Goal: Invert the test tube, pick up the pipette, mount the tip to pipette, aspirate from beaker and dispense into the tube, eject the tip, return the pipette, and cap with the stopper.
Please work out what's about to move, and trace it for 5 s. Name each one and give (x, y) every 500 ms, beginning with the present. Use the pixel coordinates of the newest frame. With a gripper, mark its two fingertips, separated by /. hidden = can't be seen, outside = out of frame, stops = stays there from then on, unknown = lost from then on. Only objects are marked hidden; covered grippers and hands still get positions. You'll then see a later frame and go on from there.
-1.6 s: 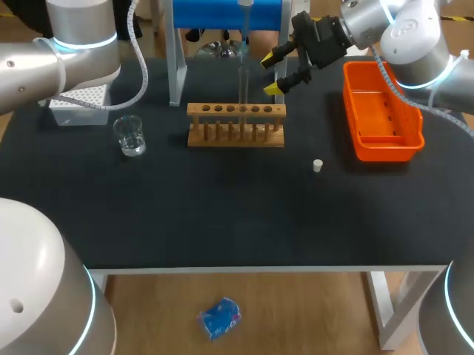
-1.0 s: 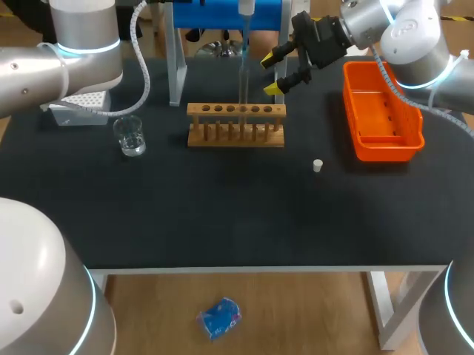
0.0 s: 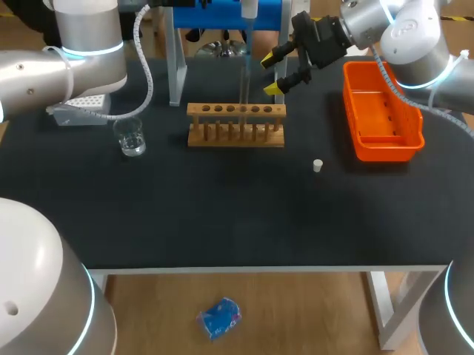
white pipette with blue tip: (249, 7) (246, 7) (243, 7) (240, 8) (242, 10) (243, 10) (243, 10) (243, 9) (243, 11) (243, 13) (243, 16)
robot's left gripper: outside outside outside outside outside outside outside outside outside outside outside/(251, 2)

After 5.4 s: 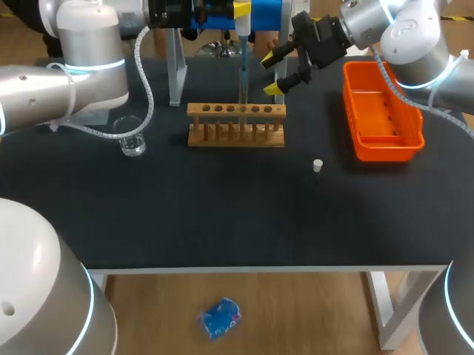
robot's right gripper: (263, 92)/(260, 68) (263, 92)/(260, 68) (263, 92)/(260, 68) (263, 92)/(260, 68) (263, 92)/(260, 68) (263, 92)/(260, 68) (263, 92)/(260, 68) (263, 92)/(260, 68) (263, 92)/(260, 68) (263, 92)/(260, 68) (270, 82)/(266, 58)

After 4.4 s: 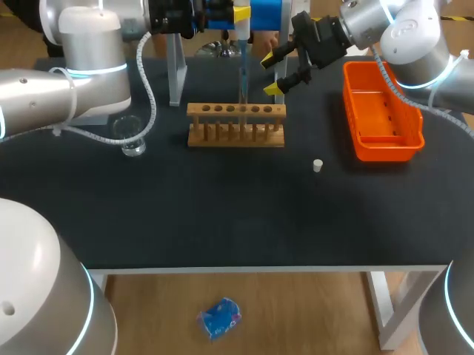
robot's right gripper: (263, 92)/(260, 68) (265, 87)/(262, 63) (286, 52)/(282, 26) (297, 12)/outside outside outside outside outside outside outside outside

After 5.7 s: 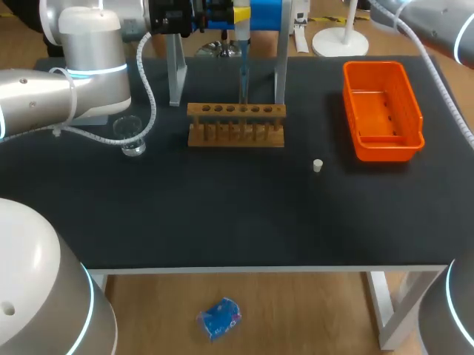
robot's right gripper: outside outside outside outside outside outside outside outside outside (303, 15)/outside (298, 62)/(291, 39)

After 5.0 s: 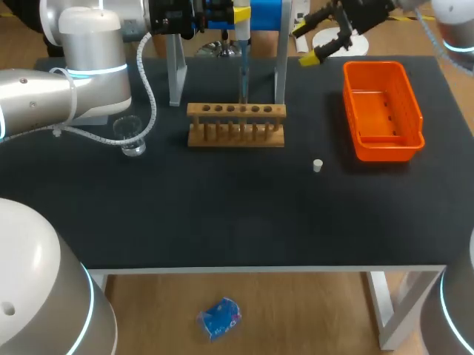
white pipette with blue tip: (242, 21) (242, 21) (242, 21) (242, 21) (242, 20) (241, 17) (241, 12) (241, 9) (241, 5) (242, 2) (247, 1)
robot's left gripper: (249, 3)/(250, 9) (249, 3)/(250, 9) (249, 3)/(250, 9) (249, 3)/(250, 9) (248, 2)/(249, 7) outside/(250, 3) outside outside outside outside outside
robot's right gripper: (298, 62)/(291, 39) (284, 87)/(279, 66) (279, 92)/(275, 71) stops

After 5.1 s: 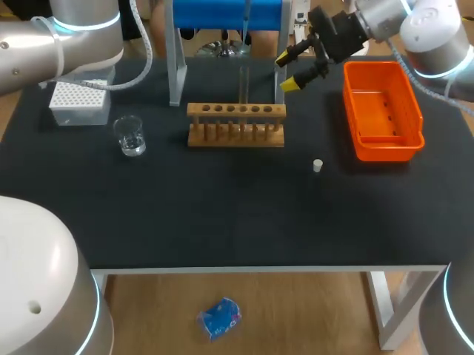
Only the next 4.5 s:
white pipette with blue tip: (248, 1) (266, 2) (270, 9) (273, 20) (275, 32) (274, 47) (275, 64) (277, 72) stops
robot's left gripper: outside outside outside (284, 2)/(286, 11) (283, 13)/(286, 22) (280, 31)/(283, 39) (283, 48)/(286, 55) (283, 55)/(286, 63) stops
robot's right gripper: (279, 89)/(275, 68) (310, 71)/(302, 45) (323, 89)/(312, 58) (322, 129)/(310, 97) (322, 132)/(312, 99) (327, 125)/(316, 95) (319, 108)/(307, 78) (298, 96)/(287, 68) (283, 95)/(271, 67) (274, 94)/(262, 67)

